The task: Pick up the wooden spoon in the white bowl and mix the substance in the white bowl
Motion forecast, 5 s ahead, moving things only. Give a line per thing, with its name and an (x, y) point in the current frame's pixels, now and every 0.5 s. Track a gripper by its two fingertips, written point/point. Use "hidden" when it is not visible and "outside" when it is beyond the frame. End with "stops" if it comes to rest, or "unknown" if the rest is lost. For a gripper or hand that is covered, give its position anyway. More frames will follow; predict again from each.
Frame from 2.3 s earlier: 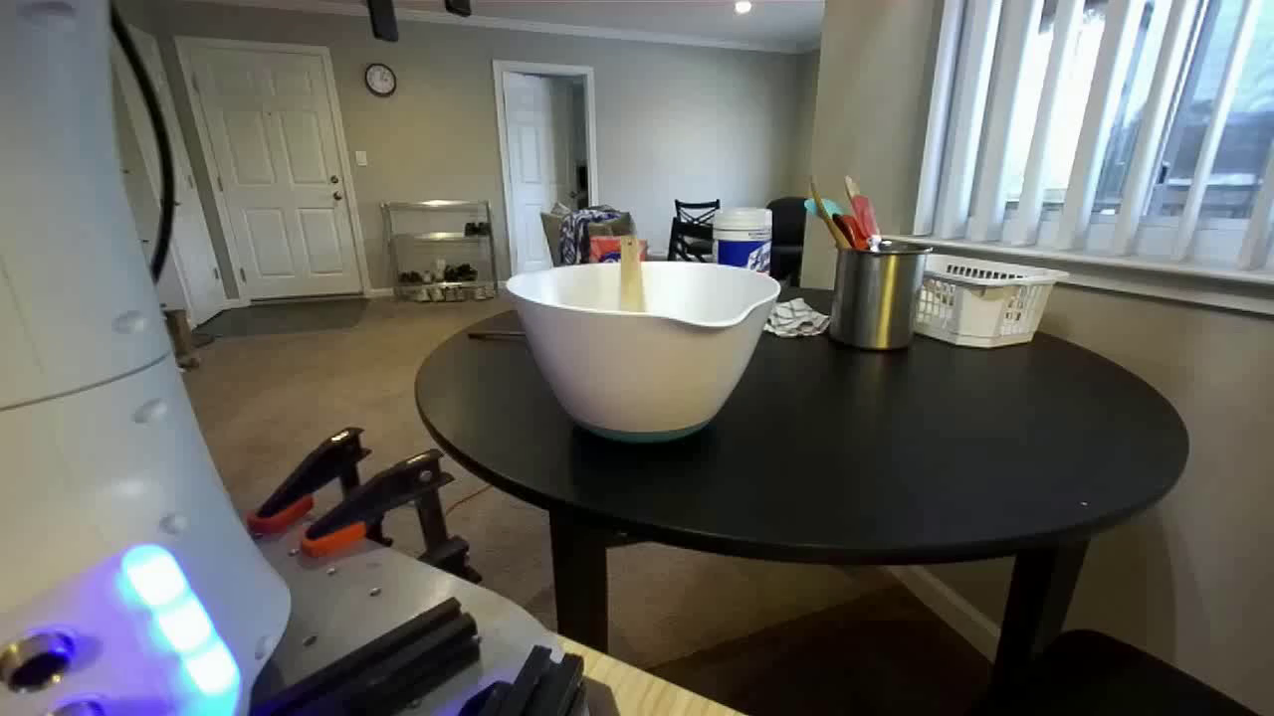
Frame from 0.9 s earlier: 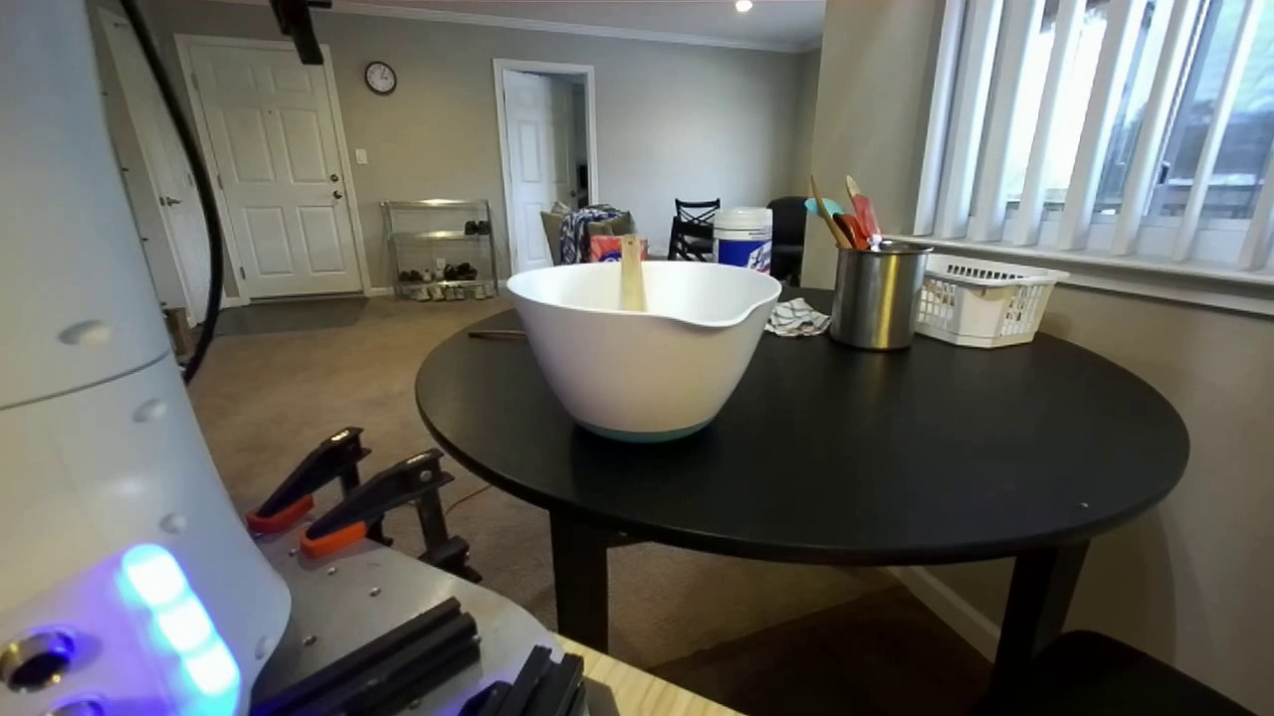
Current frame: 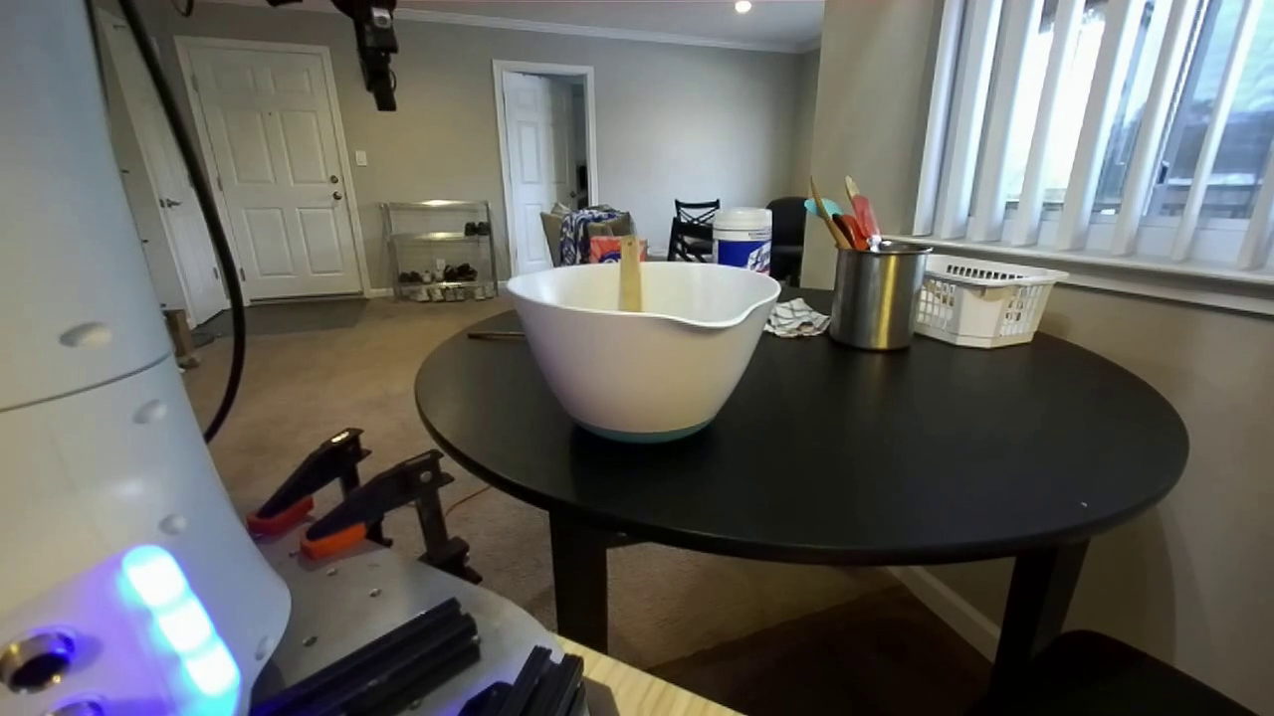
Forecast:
gripper: (390, 52)/(390, 106) (395, 52)/(397, 106) (516, 90)/(526, 136) (553, 165)/(565, 202) (579, 209)/(591, 243) (602, 208)/(614, 243) (657, 219)/(658, 254) (658, 235)/(651, 268) (628, 238)/(622, 272) (618, 213)/(612, 247) (614, 196)/(608, 230)

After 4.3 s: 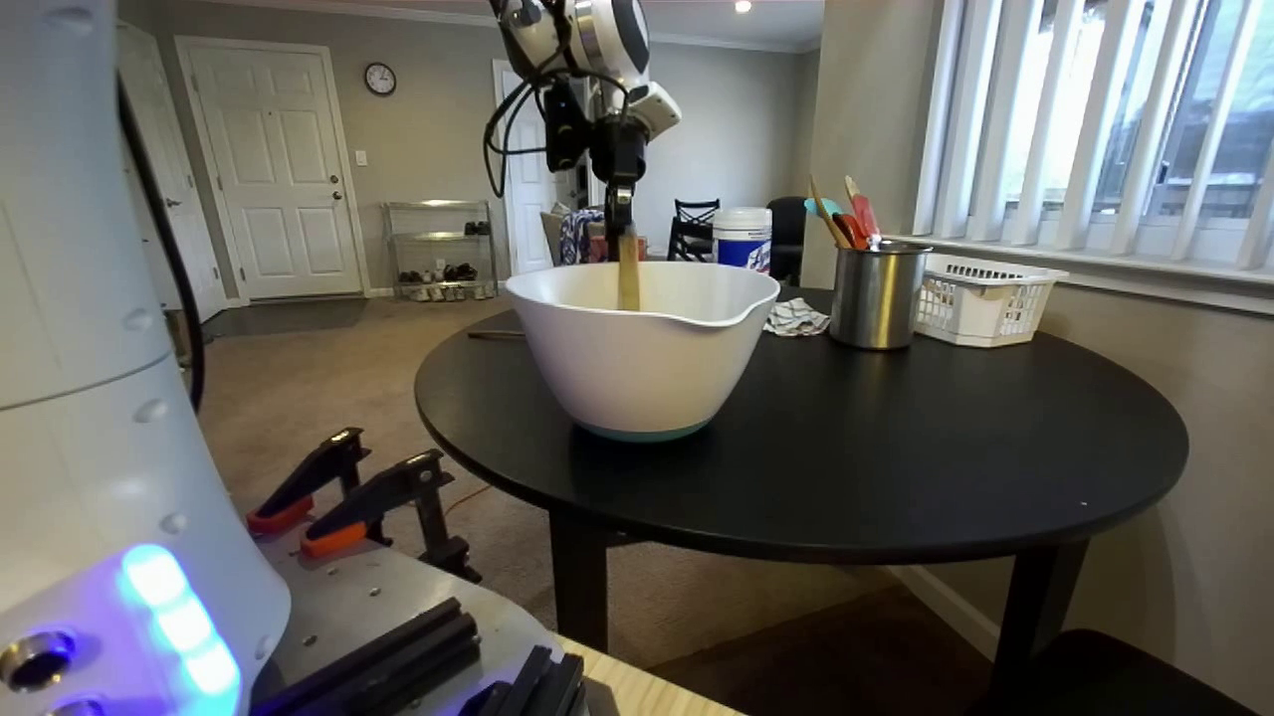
wooden spoon: (629, 318) (629, 318) (629, 318) (629, 318) (633, 315) (636, 311) (640, 306) (642, 301) (625, 283) (608, 266) (598, 257)
gripper: (622, 225)/(616, 260) (615, 197)/(609, 231) (618, 199)/(612, 233) (629, 214)/(624, 250) (636, 215)/(632, 258) (639, 212)/(635, 257) (638, 226)/(636, 252) (642, 230)/(641, 235) (643, 225)/(642, 231) (622, 178)/(622, 184) (606, 159)/(609, 165)

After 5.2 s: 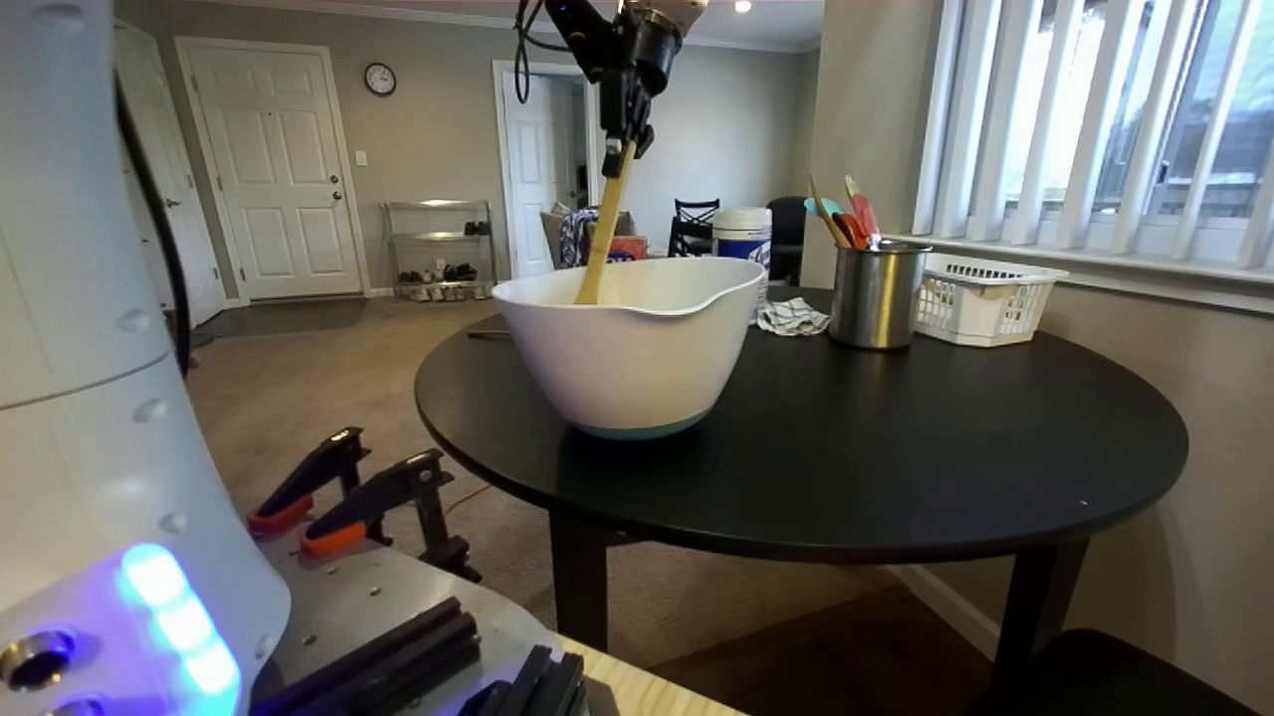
wooden spoon: (599, 261) (616, 274) (616, 275) (614, 276) (606, 267) (623, 269) (656, 267) (674, 264) (652, 262) (626, 258) (599, 254)
white mixing bowl with teal trim: (631, 344) (635, 352) (635, 352) (635, 352) (624, 353) (614, 354) (611, 354) (612, 355) (607, 356) (582, 357) (558, 358)
gripper: (611, 177)/(614, 181) (622, 194)/(627, 196) (615, 195)/(620, 198) (615, 197)/(620, 200) (616, 182)/(623, 185) (642, 194)/(650, 196) (654, 189)/(663, 190) (689, 186)/(697, 186) (660, 180)/(668, 183) (577, 167)/(586, 171) (579, 161)/(588, 164)

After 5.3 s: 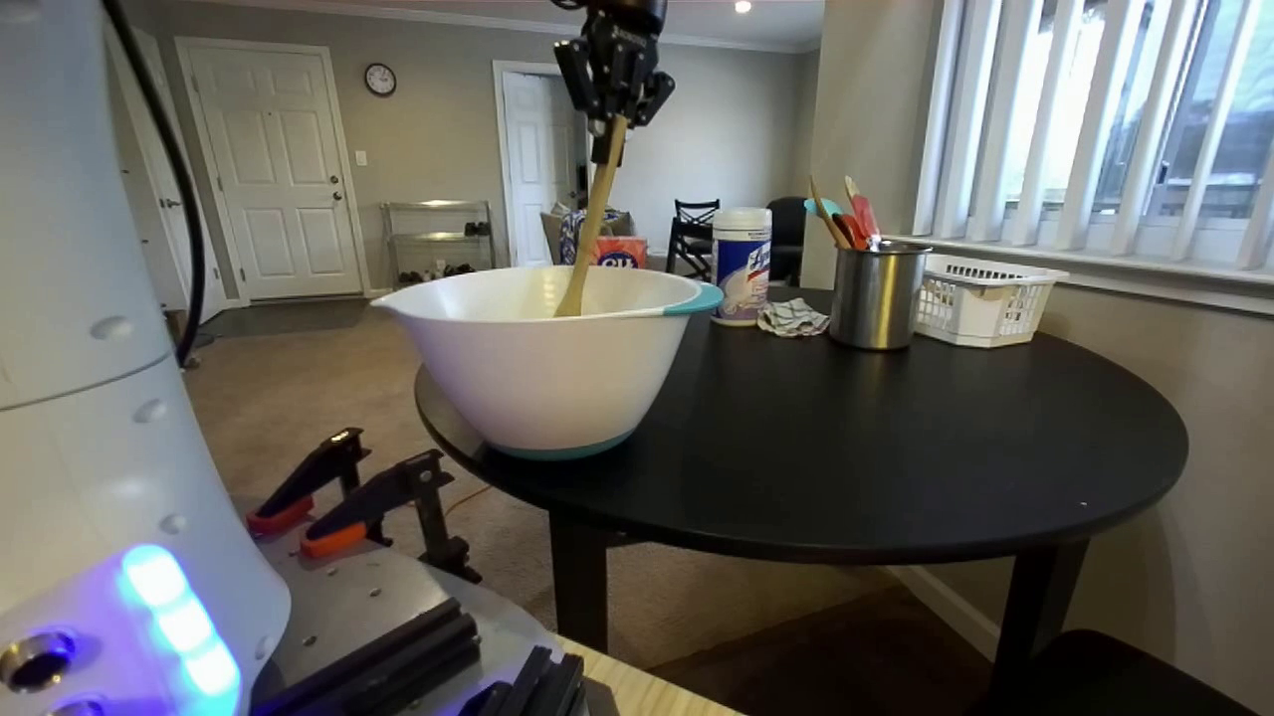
wooden spoon: (585, 253) (623, 253) (660, 254) (627, 249) (569, 243) (569, 245) (569, 248) (590, 248) (624, 246) (658, 245) (619, 244)
white mixing bowl with teal trim: (545, 358) (563, 354) (580, 350) (584, 350) (577, 352) (563, 353) (549, 354) (551, 353) (564, 352) (577, 351) (579, 352)
gripper: (602, 166)/(611, 168) (659, 181)/(667, 181) (694, 181)/(703, 183) (694, 180)/(702, 182) (587, 138)/(595, 142) (565, 130)/(573, 134) (588, 155)/(596, 158) (614, 172)/(622, 173) (667, 171)/(676, 172) (689, 165)/(697, 166) (674, 166)/(682, 169)

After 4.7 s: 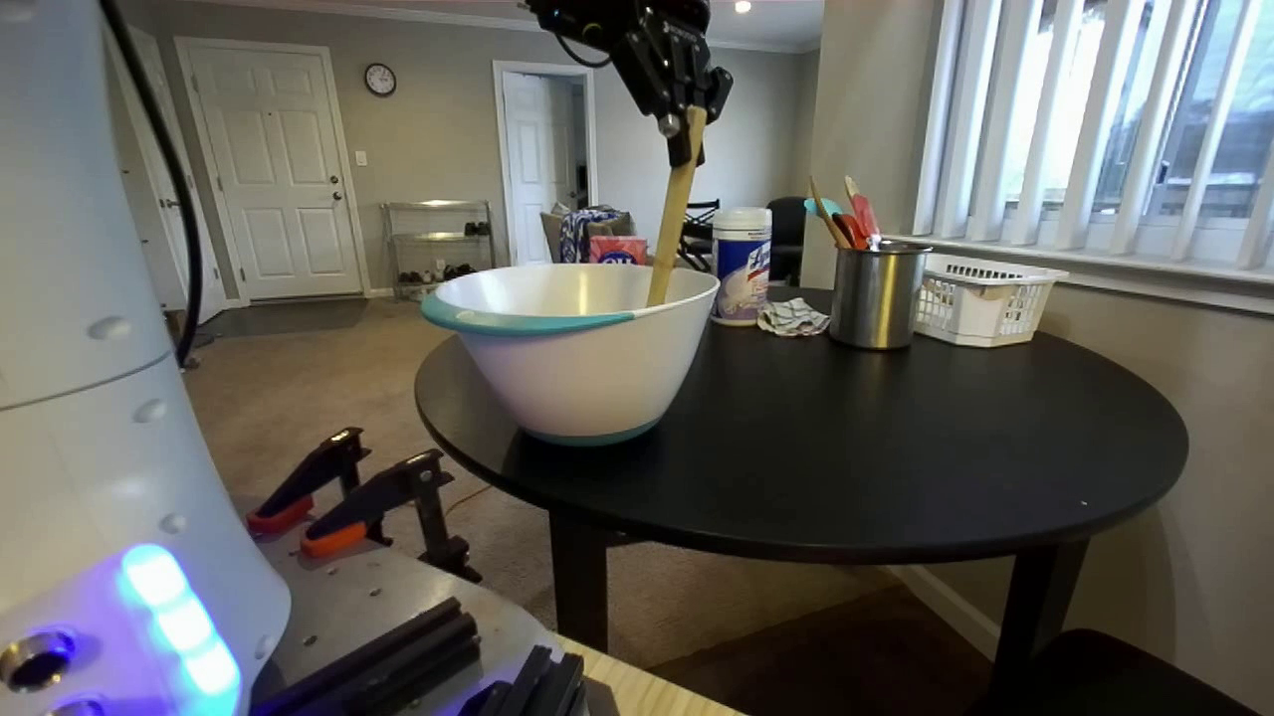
wooden spoon: (669, 245) (594, 243) (545, 243) (553, 249) (608, 261) (667, 255) (692, 249) (668, 250) (632, 244) (595, 238) (564, 235)
white mixing bowl with teal trim: (581, 350) (578, 353) (571, 355) (561, 355) (557, 354) (574, 353) (596, 353) (600, 356) (576, 357) (552, 357) (532, 359)
gripper: (686, 165)/(694, 167) (635, 161)/(643, 165) (572, 145)/(580, 149) (582, 157)/(590, 160) (629, 184)/(636, 186) (694, 171)/(700, 172) (713, 166)/(719, 168) (692, 163)/(698, 168) (551, 156)/(557, 160) (563, 140)/(570, 144) (600, 142)/(607, 146)

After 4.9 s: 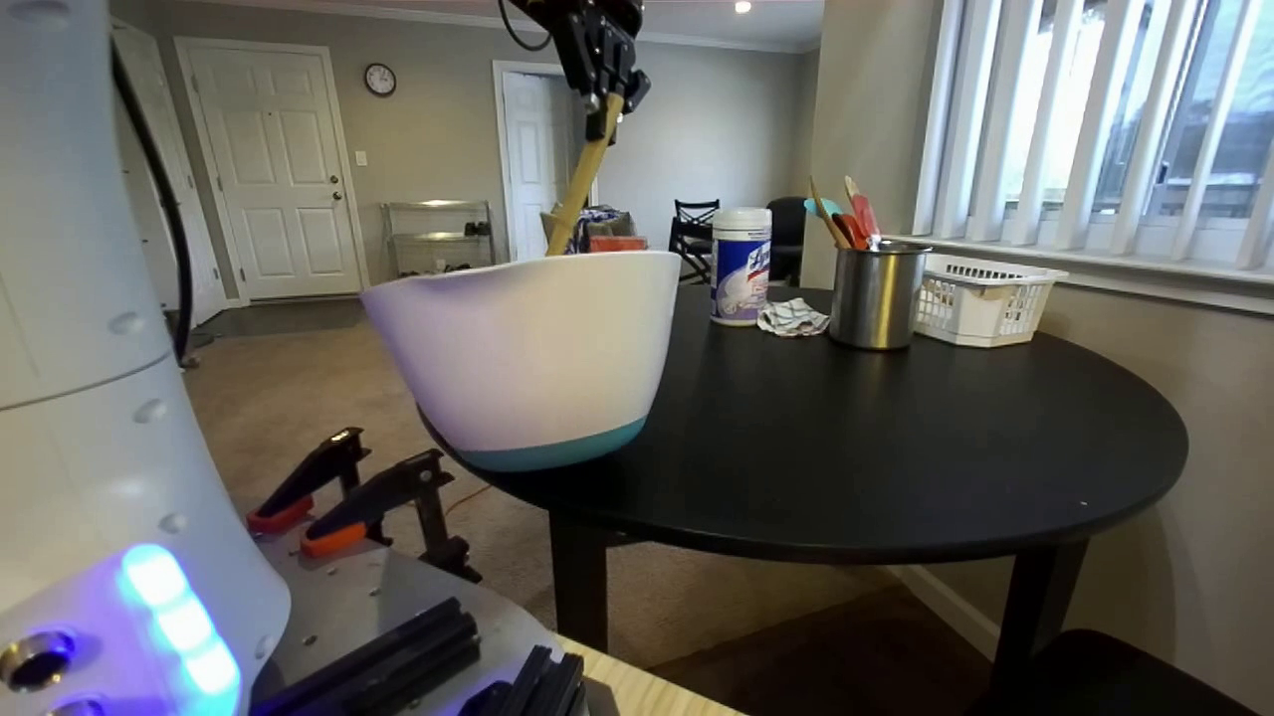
wooden spoon: (563, 233) (572, 251) (580, 270) (596, 283) (603, 279) (583, 275) (559, 276) (558, 278) (568, 278) (581, 278) (594, 278)
white mixing bowl with teal trim: (532, 358) (538, 367) (544, 376) stops
gripper: (598, 140)/(605, 145) (605, 158)/(611, 163) (609, 171)/(616, 176) (640, 192)/(648, 198) (644, 191)/(653, 196) (610, 173)/(619, 176) (582, 171)/(591, 175) (600, 181)/(610, 184) (604, 186)/(614, 188) (597, 181)/(608, 184) (616, 184)/(627, 187)

